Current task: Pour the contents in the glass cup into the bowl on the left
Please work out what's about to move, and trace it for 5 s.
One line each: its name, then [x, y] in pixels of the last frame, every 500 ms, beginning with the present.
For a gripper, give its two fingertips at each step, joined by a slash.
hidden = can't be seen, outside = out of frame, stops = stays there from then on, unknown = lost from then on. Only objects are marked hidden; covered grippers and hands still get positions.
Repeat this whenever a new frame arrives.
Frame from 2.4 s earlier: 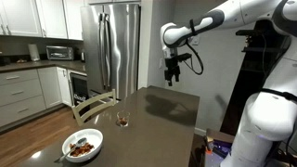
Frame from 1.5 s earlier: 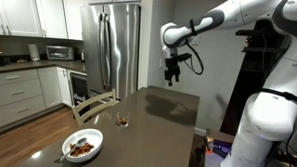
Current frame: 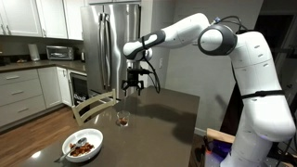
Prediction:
gripper: [139, 95]/[127, 96] [140, 96]/[127, 97] [146, 99]/[134, 99] [143, 104]/[131, 103] [137, 115]/[125, 113] [136, 115]/[124, 114] [135, 113]/[125, 110] [133, 118]/[123, 114] [130, 120]/[120, 116] stops

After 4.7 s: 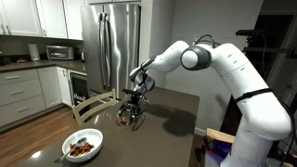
gripper: [130, 121]/[120, 118] [130, 123]/[120, 119] [129, 121]/[120, 118] [129, 120]/[120, 117] [126, 120]/[118, 117] [126, 120]/[118, 117] [126, 121]/[118, 117] [126, 119]/[117, 116] [126, 119]/[117, 116] [126, 121]/[116, 118] [123, 122]/[115, 120]

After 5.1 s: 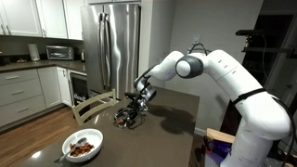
small clear glass cup: [121, 119] [121, 118] [120, 116] [119, 114] [116, 116] [114, 116] [109, 116] [104, 117] [102, 117] [100, 115] [97, 117]
brown nuts and dried fruit: [121, 122] [120, 120] [119, 118] [118, 117] [116, 119] [114, 119] [109, 119] [104, 120] [101, 120] [99, 118] [96, 119]
gripper: [123, 122]/[115, 120] [123, 122]/[115, 120] [122, 119]/[114, 117] [121, 117]/[113, 115] [120, 120]/[110, 118] [117, 122]/[107, 119] [113, 121]/[103, 117] [106, 125]/[97, 120] [105, 125]/[95, 121] [102, 123]/[92, 118] [98, 125]/[87, 120]

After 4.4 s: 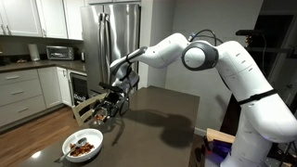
small clear glass cup: [100, 115] [97, 116] [95, 118] [95, 120] [94, 122] [93, 120] [91, 118] [88, 120] [87, 121] stops
brown nuts and dried fruit: [100, 117] [97, 119] [94, 120] [95, 122] [93, 124] [93, 122] [91, 118] [88, 121] [86, 122] stops
gripper: [103, 123]/[93, 118] [99, 125]/[88, 120] [98, 126]/[86, 121] [99, 128]/[87, 123] [98, 130]/[86, 124] [97, 129]/[85, 123] [95, 126]/[83, 120] [92, 129]/[79, 122] [91, 130]/[78, 124] stops

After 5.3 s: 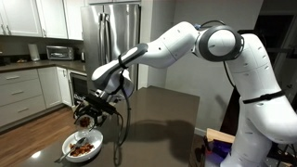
gripper: [89, 131]/[76, 124] [86, 129]/[73, 122] [85, 129]/[72, 122] [86, 130]/[72, 123] [85, 129]/[72, 122] [84, 128]/[71, 122] [86, 127]/[72, 121] [85, 123]/[71, 118] [87, 126]/[73, 120] [87, 128]/[73, 122] [86, 128]/[72, 124]

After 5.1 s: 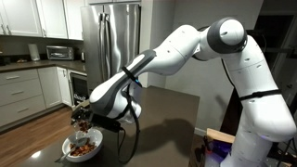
small clear glass cup: [83, 125] [84, 122] [82, 120] [80, 118] [80, 118] [79, 119] [80, 122] [79, 119] [76, 108] [80, 119] [84, 121]
brown nuts and dried fruit: [84, 127] [85, 124] [83, 122] [82, 123] [82, 127] [84, 144] stops
gripper: [86, 128]/[72, 123] [88, 125]/[74, 121] [86, 123]/[72, 119] [85, 120]/[71, 116] [83, 118]/[69, 114] [84, 122]/[70, 118] [85, 126]/[71, 122] [84, 121]/[70, 117] [80, 110]/[65, 105] [84, 119]/[69, 116] [90, 130]/[76, 127]

